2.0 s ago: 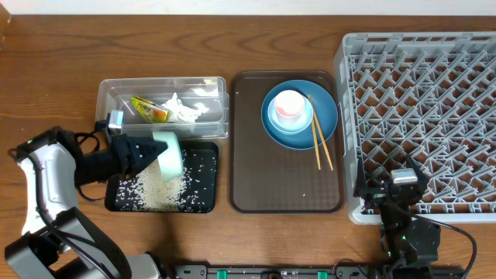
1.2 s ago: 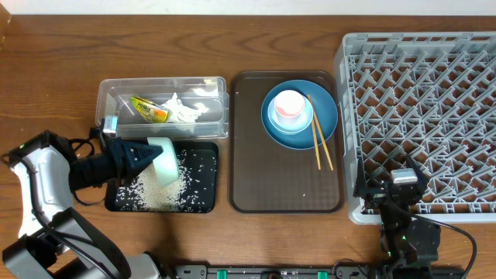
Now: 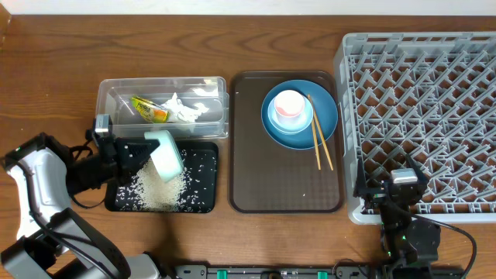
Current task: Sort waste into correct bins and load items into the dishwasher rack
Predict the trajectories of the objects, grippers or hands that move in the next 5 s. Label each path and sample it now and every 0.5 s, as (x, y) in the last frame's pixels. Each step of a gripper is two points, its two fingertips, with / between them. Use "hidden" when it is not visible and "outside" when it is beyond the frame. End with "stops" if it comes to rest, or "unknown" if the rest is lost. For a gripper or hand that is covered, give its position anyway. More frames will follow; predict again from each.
mint green bowl: (164, 155) (166, 156) (166, 158) (170, 159) (172, 156) (162, 155) (161, 155) (182, 155) (205, 162) (228, 170) (250, 175)
left gripper: (160, 143)/(157, 147) (161, 143)/(158, 148) (162, 146)/(159, 150) (168, 147)/(164, 151) (171, 144)/(167, 148) (164, 143)/(160, 148) (170, 144)/(165, 150) (196, 148)/(190, 154) (219, 156)/(213, 160) (242, 165)/(236, 166) (266, 170)/(260, 171)

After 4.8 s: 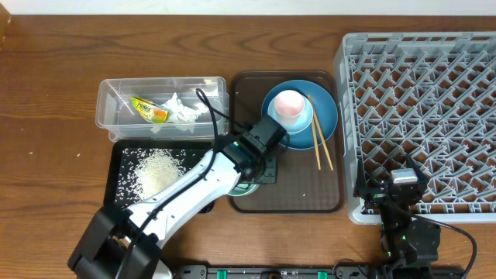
mint green bowl: (242, 174) (258, 175) (261, 177) stops
left gripper: (256, 170)/(250, 170) (276, 171)/(270, 172) (279, 168)/(269, 172) (280, 163)/(268, 169) (277, 147)/(264, 152) (277, 124)/(262, 129) (288, 105)/(276, 113) (287, 108)/(274, 114) (286, 108)/(274, 112) stops

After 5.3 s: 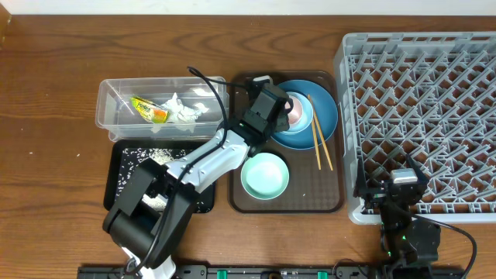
pink cup: (288, 112) (288, 112) (286, 122) (293, 143) (295, 145) (296, 143) (297, 142) (304, 141) (291, 132) (280, 116) (292, 128)
left gripper: (280, 109)/(274, 111) (279, 110)/(274, 112) (270, 121)/(266, 126) (277, 137)/(273, 141) (278, 139)/(274, 142) (279, 137)/(275, 141) (280, 135)/(276, 139) (290, 132)/(285, 136) (276, 124)/(272, 129) (264, 111)/(260, 116) (276, 121)/(273, 126)
right gripper: (360, 158)/(408, 155) (360, 158)/(408, 155) (360, 158)/(408, 155) (360, 158)/(408, 155) (360, 158)/(408, 155) (360, 158)/(408, 155) (360, 158)/(408, 155) (358, 159)/(404, 155) (343, 169)/(385, 152) (325, 192)/(355, 146) (320, 188)/(344, 141)

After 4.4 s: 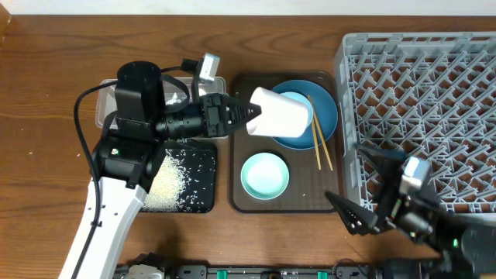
pink cup: (277, 113) (290, 126) (302, 138) (314, 150) (317, 140) (341, 111) (385, 78) (414, 57) (413, 52) (394, 61) (389, 69)
left gripper: (261, 109)/(257, 114) (274, 119)/(270, 124) (286, 129)/(283, 134) (299, 139)/(295, 144) (292, 130)/(286, 138) (262, 127)/(256, 134) (236, 133)/(232, 139) stops
right gripper: (325, 193)/(357, 146) (321, 189)/(346, 142) (317, 185)/(335, 137) (312, 181)/(324, 133) (315, 166)/(328, 131) (335, 128)/(352, 108) (377, 87)/(394, 78) (403, 64)/(422, 59) (402, 58)/(421, 55) (386, 66)/(402, 64) (381, 70)/(395, 72)

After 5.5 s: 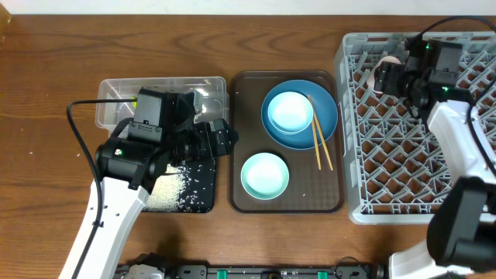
wooden chopstick: (321, 135) (321, 135) (321, 135) (321, 135) (320, 135) (325, 125) (342, 111) (353, 107) (364, 103) (365, 106) (360, 113)
right gripper: (375, 72)/(390, 80) (332, 108)/(337, 117) (324, 144)/(335, 147) (323, 151)/(334, 150) (325, 155)/(333, 153) (334, 148)/(338, 146) (349, 133)/(353, 132) (357, 131)/(361, 129) (366, 128)/(369, 127) (361, 129)/(367, 127) (348, 131)/(358, 129)

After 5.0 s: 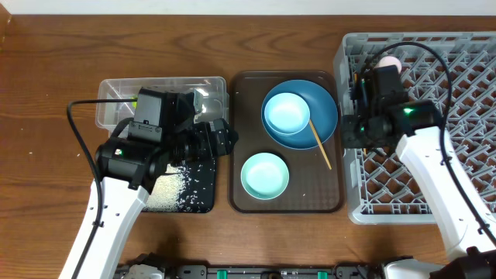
wooden chopstick: (316, 134) (316, 134) (316, 134) (317, 133) (318, 132) (324, 127) (347, 111) (362, 106) (362, 110) stops
right gripper: (348, 131)/(358, 129) (337, 142)/(347, 139) (325, 152)/(337, 149) (322, 155)/(330, 153) (324, 153)/(328, 152) (330, 148)/(334, 147) (351, 138)/(355, 137) (363, 135)/(367, 134) (364, 135)/(368, 135) (360, 136)/(370, 135) (333, 141)/(342, 143)

